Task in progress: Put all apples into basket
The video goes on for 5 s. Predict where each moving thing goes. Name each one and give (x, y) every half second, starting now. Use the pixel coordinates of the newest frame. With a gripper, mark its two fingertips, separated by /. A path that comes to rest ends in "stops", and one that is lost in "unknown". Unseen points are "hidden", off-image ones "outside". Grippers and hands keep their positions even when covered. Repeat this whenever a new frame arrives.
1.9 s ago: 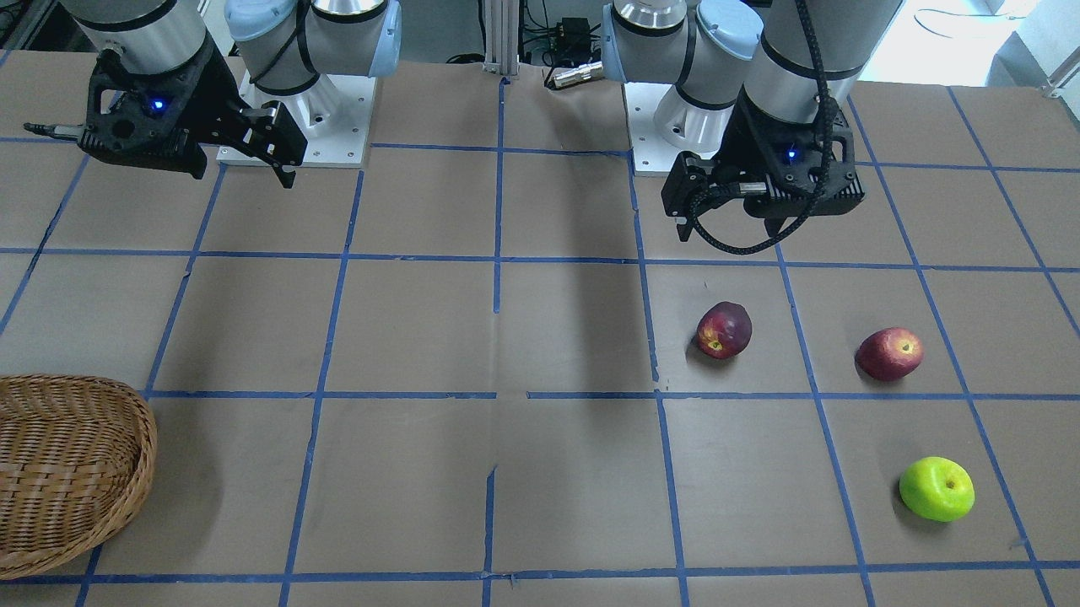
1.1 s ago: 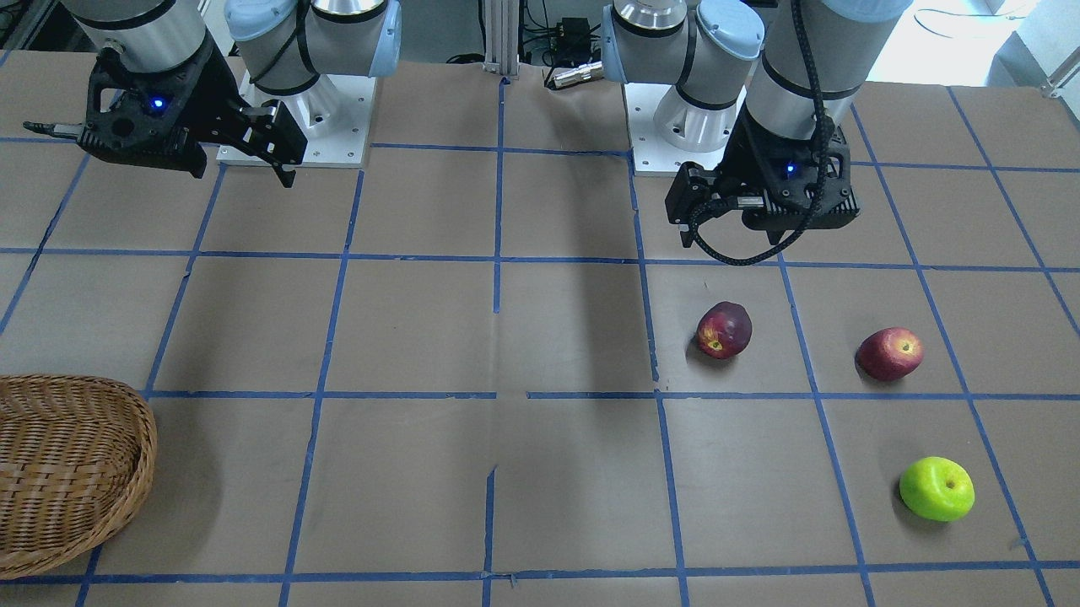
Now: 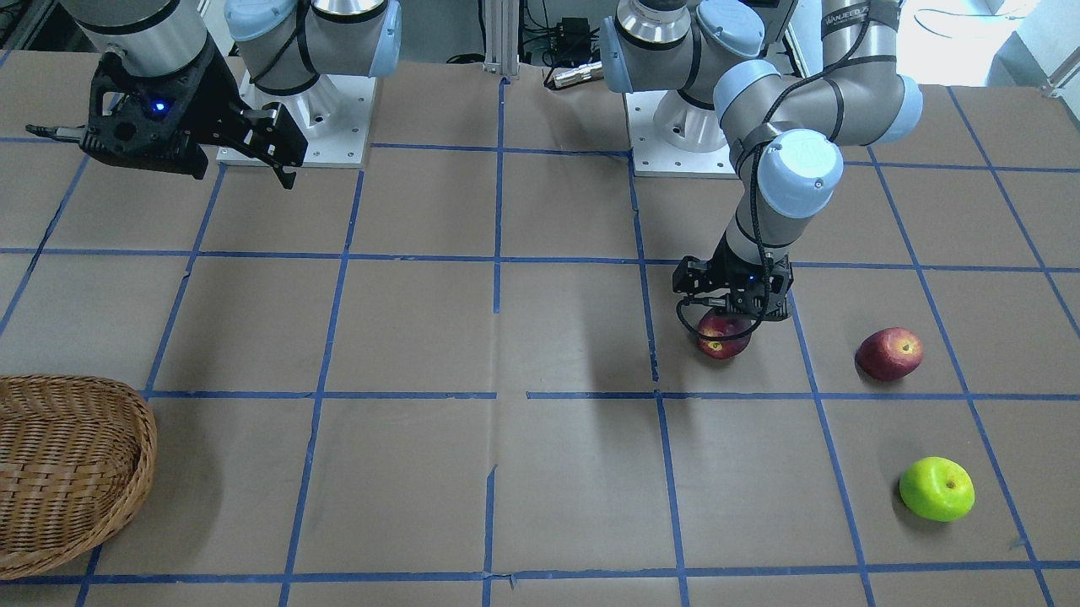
dark red apple: (724, 330) (723, 333) (699, 342) (633, 366) (579, 379) (541, 377) (502, 375) (491, 376) stops
robot's left gripper: (746, 307)/(688, 303) (748, 328)/(693, 325) (746, 341)/(695, 339) (693, 358)/(643, 364) (562, 372)/(510, 381) (529, 375)/(477, 383) (559, 385)/(497, 396) (704, 376)/(639, 384) (874, 353)/(809, 351) (947, 349)/(887, 339) (919, 348)/(864, 339)
robot's right gripper: (290, 184)/(209, 175) (290, 191)/(209, 182) (290, 199)/(210, 189) (297, 225)/(221, 216) (296, 252)/(219, 242) (303, 270)/(229, 260) (316, 290)/(243, 280) (386, 321)/(316, 307) (469, 367)/(405, 352) (515, 386)/(455, 370) (522, 391)/(464, 376)

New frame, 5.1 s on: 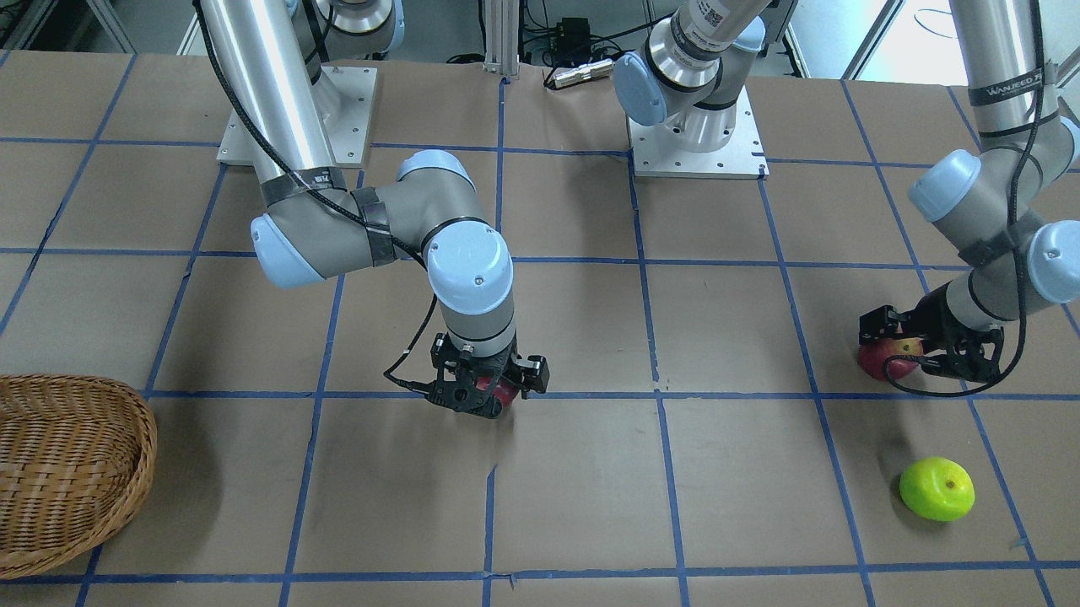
dark red apple: (491, 384) (479, 373) (450, 360) (244, 336) (66, 366) hidden hidden hidden hidden hidden (0, 469)
red apple: (889, 354) (887, 360) (874, 368) (749, 387) (598, 386) (526, 381) (509, 378) (499, 376) stops
robot's left gripper: (916, 349)/(861, 339) (912, 356)/(859, 347) (895, 367)/(848, 358) (784, 382)/(732, 374) (609, 381)/(558, 380) (526, 368)/(478, 367) (529, 383)/(468, 387) (648, 423)/(583, 433) (883, 429)/(818, 439) (983, 497)/(910, 491) (998, 510)/(929, 500)
robot's right gripper: (522, 391)/(464, 377) (513, 389)/(465, 377) (484, 369)/(430, 360) (293, 352)/(229, 336) (78, 379)/(6, 368) outside outside outside (20, 388)/outside (216, 363)/(130, 363) (422, 348)/(348, 340)

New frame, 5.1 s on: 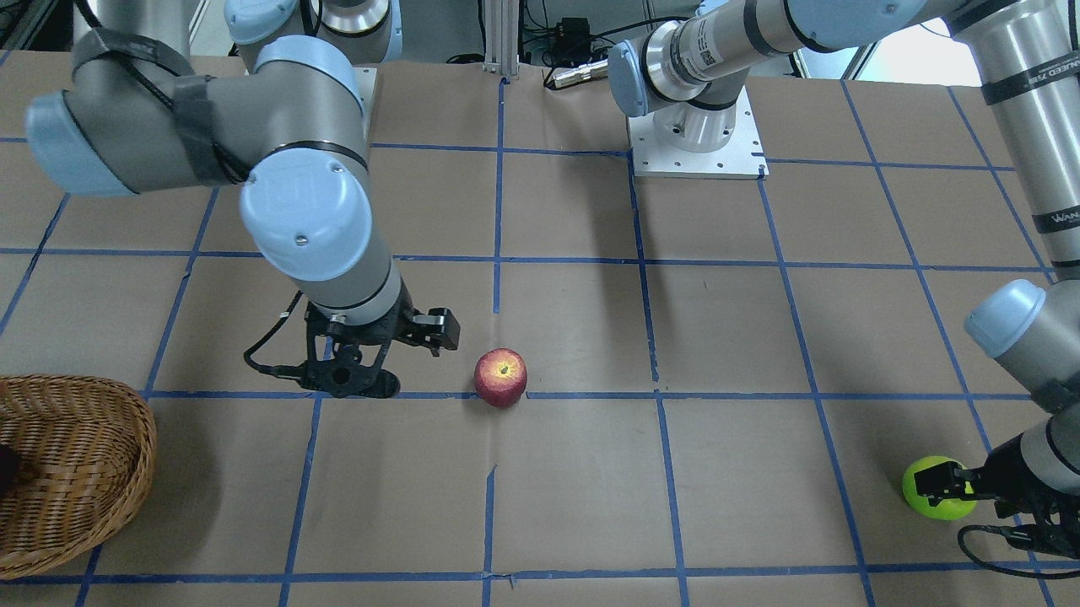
red apple: (499, 376) (499, 376) (499, 376) (491, 379) (484, 381) (417, 373) (236, 359) (78, 390) (51, 436) (29, 471) (23, 475)
green apple: (937, 489) (937, 487) (930, 485) (857, 473) (784, 461) (673, 436) (528, 394) (494, 381) (488, 377) stops
robot's left gripper: (992, 511)/(924, 501) (960, 515)/(898, 503) (959, 497)/(899, 486) (959, 493)/(903, 483) (870, 481)/(812, 476) (702, 440)/(643, 446) (547, 382)/(489, 388) (526, 376)/(465, 381) (545, 357)/(475, 362) (641, 271)/(560, 273) (733, 211)/(648, 203)
robot's right gripper: (437, 347)/(365, 338) (510, 345)/(445, 341) (525, 355)/(463, 353) (529, 370)/(468, 368) (522, 377)/(474, 374) (462, 371)/(409, 364) (257, 346)/(194, 341) (110, 384)/(44, 383) (56, 448)/outside (67, 464)/(4, 465) (48, 469)/outside

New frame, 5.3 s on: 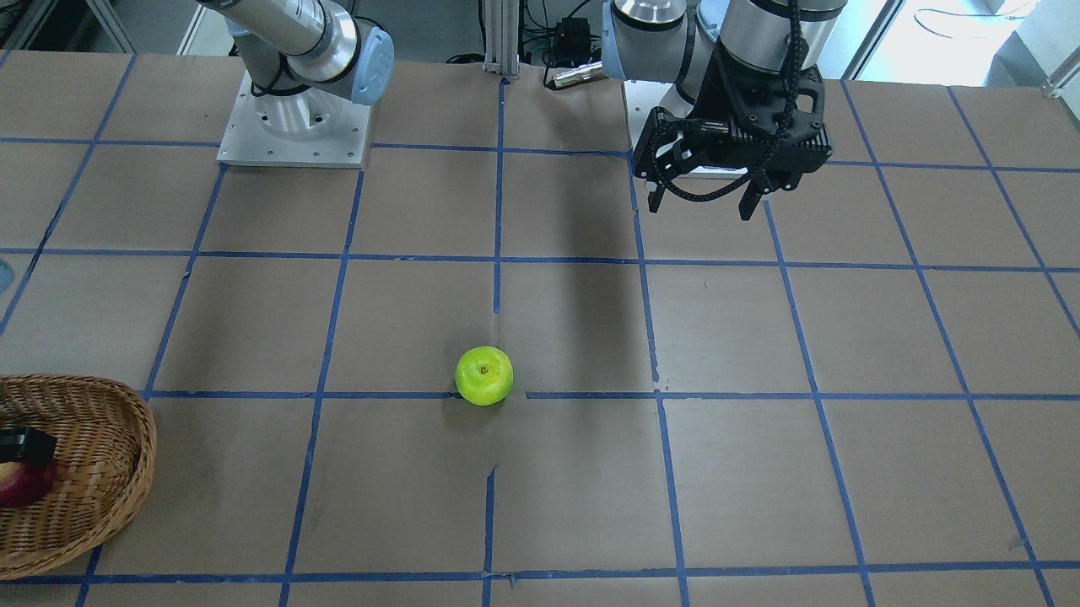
green apple: (484, 374) (484, 374) (484, 374) (484, 375) (484, 376) (484, 378) (486, 381) (477, 384) (408, 391) (277, 405) (111, 425)
robot's left gripper: (738, 216)/(655, 208) (751, 227)/(668, 221) (769, 229)/(686, 225) stops
robot's right gripper: (38, 459)/outside (53, 435)/outside (217, 413)/(141, 411) (402, 403)/(334, 397) (488, 389)/(426, 378) (508, 381)/(447, 370) (511, 382)/(452, 372) (512, 390)/(459, 381) (478, 402)/(421, 391) (284, 415)/(216, 403) (144, 432)/(70, 428)

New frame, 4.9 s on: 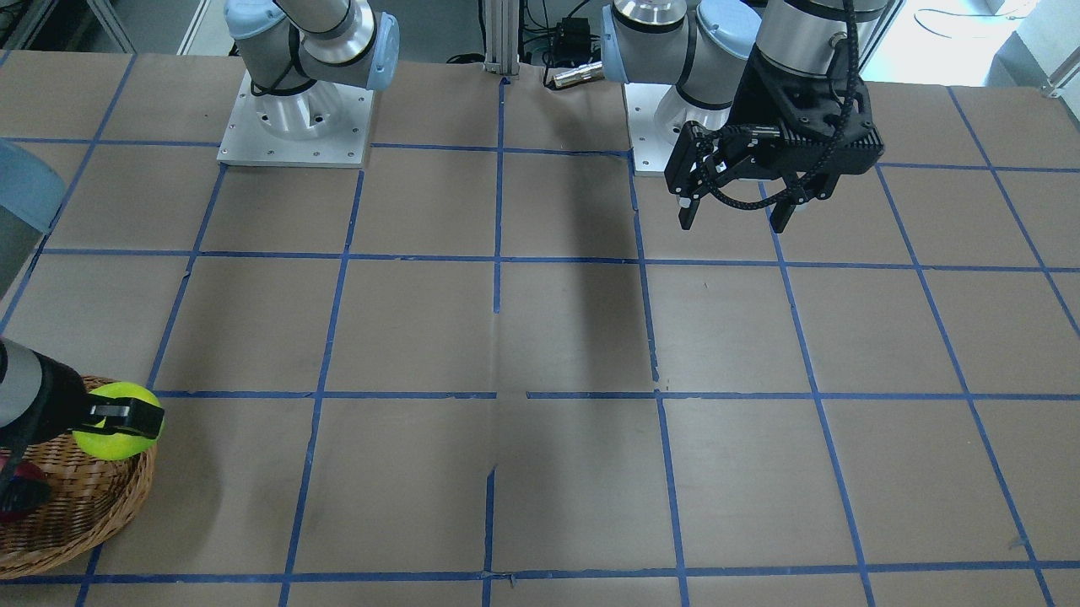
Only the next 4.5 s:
green apple: (116, 422) (82, 445) (75, 452) (83, 449) stops
robot's right gripper: (156, 428)/(83, 423) (103, 452)/(30, 451) (108, 460)/(39, 459) (107, 440)/(32, 439) (93, 374)/(8, 372) (147, 256)/(52, 250) (281, 214)/(196, 206) (307, 213)/(222, 206) (288, 213)/(203, 204) (282, 195)/(195, 186)

